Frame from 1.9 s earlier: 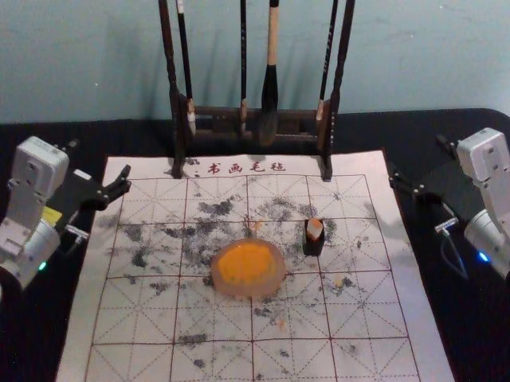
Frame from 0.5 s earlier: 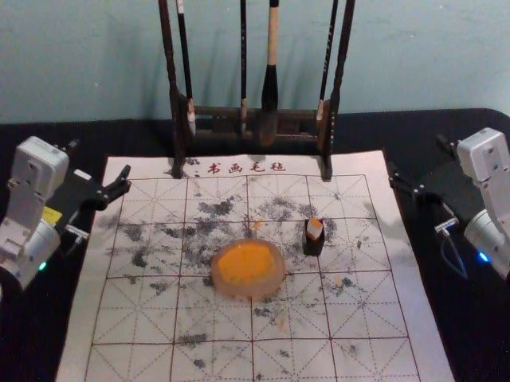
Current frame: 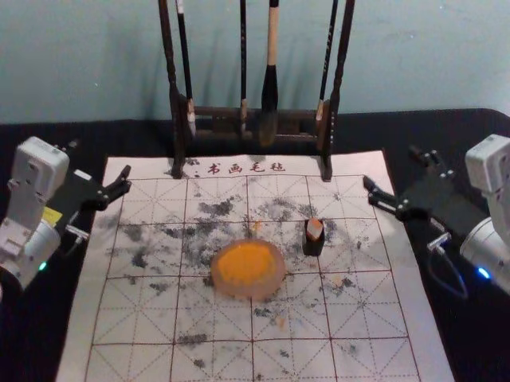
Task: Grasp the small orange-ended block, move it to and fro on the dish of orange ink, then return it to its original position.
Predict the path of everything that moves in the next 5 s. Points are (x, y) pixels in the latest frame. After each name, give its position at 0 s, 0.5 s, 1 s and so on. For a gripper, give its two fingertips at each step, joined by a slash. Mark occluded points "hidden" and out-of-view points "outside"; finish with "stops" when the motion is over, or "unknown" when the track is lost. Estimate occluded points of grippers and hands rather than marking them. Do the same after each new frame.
small orange-ended block: (314, 234) (314, 234) (314, 234) (314, 234) (314, 234) (314, 234) (314, 234) (313, 234) (314, 228) (319, 210) (317, 199)
robot's right gripper: (366, 177)/(410, 148) (329, 236)/(364, 198) (316, 253)/(350, 213) (304, 248)/(338, 209) (297, 245)/(330, 208) (294, 244)/(328, 207) (296, 242)/(325, 210) (303, 233)/(318, 217) (310, 229)/(315, 223) (313, 216)/(319, 211) (322, 182)/(327, 177)

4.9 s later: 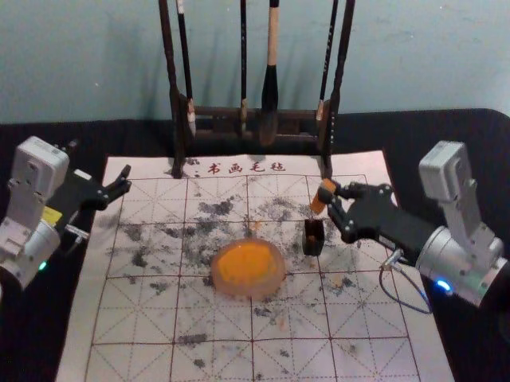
small orange-ended block: (323, 197) (293, 211) (263, 226) (251, 235) (247, 235) (253, 232) (263, 235) (266, 244) (264, 251) (256, 255) (248, 256)
robot's right gripper: (322, 188)/(328, 183) (293, 187)/(298, 182) (257, 215)/(261, 210) (246, 226)/(250, 220) (242, 225)/(246, 219) (249, 221)/(254, 216) (261, 222)/(266, 217) (264, 232)/(268, 227) (261, 239)/(265, 233) (253, 243)/(257, 238) (244, 246)/(248, 241)

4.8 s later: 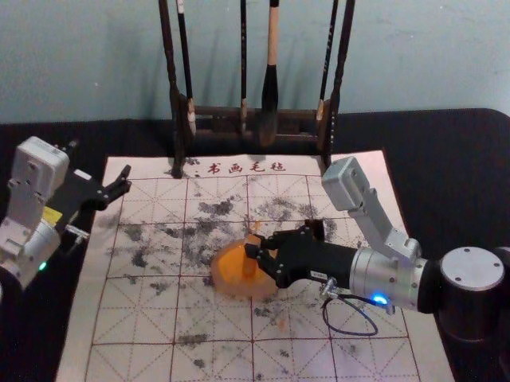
small orange-ended block: (251, 255) (243, 256) (235, 256) (233, 246) (242, 236) (254, 234) (262, 237) (265, 245) (258, 250) (245, 254) (236, 253)
robot's right gripper: (248, 244)/(252, 239) (240, 248)/(244, 242) (232, 246)/(236, 240) (229, 235)/(234, 230) (242, 226)/(246, 221) (254, 222)/(259, 217) (260, 225)/(265, 220) (264, 234)/(268, 229) (256, 244)/(261, 239) (240, 250)/(245, 244) (231, 244)/(235, 239)

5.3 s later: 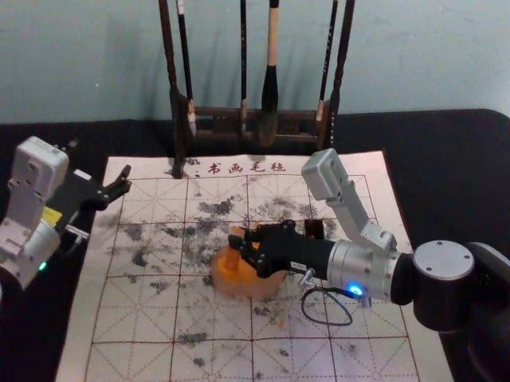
small orange-ended block: (234, 247) (245, 238) (252, 235) (259, 232) (264, 239) (264, 247) (253, 255) (241, 257) (238, 250) (245, 236) (257, 222)
robot's right gripper: (233, 237)/(237, 232) (243, 227)/(247, 222) (250, 222)/(255, 217) (257, 221)/(262, 216) (264, 227)/(269, 222) (264, 237)/(268, 232) (250, 247)/(255, 242) (237, 247)/(241, 242) (233, 237)/(238, 232) (241, 226)/(246, 221) (249, 220)/(253, 215)

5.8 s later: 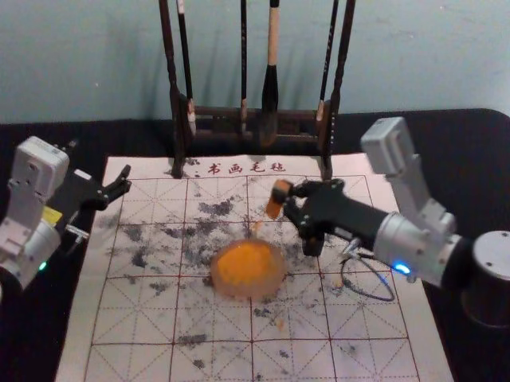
small orange-ended block: (277, 199) (291, 205) (305, 211) (320, 216) (318, 222) (316, 227) (316, 229) (319, 230) stops
robot's right gripper: (275, 189)/(281, 184) (315, 181)/(321, 176) (316, 203)/(322, 198) (319, 206)/(324, 202) (317, 212)/(322, 208) (315, 219)/(320, 215) (316, 221)/(321, 217) (308, 224)/(325, 211) (300, 231)/(333, 205) (298, 225)/(336, 195) (339, 174)/(385, 149)

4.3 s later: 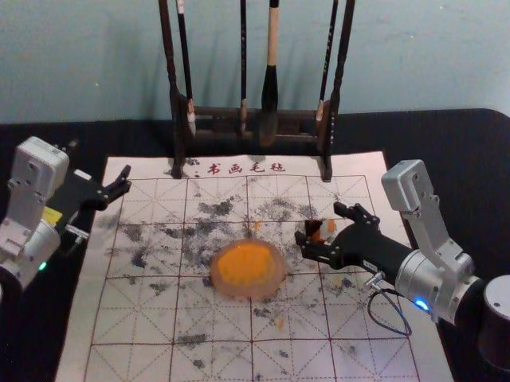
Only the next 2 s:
robot's right gripper: (298, 233)/(336, 204) (313, 188)/(355, 160) (354, 187)/(400, 165) stops

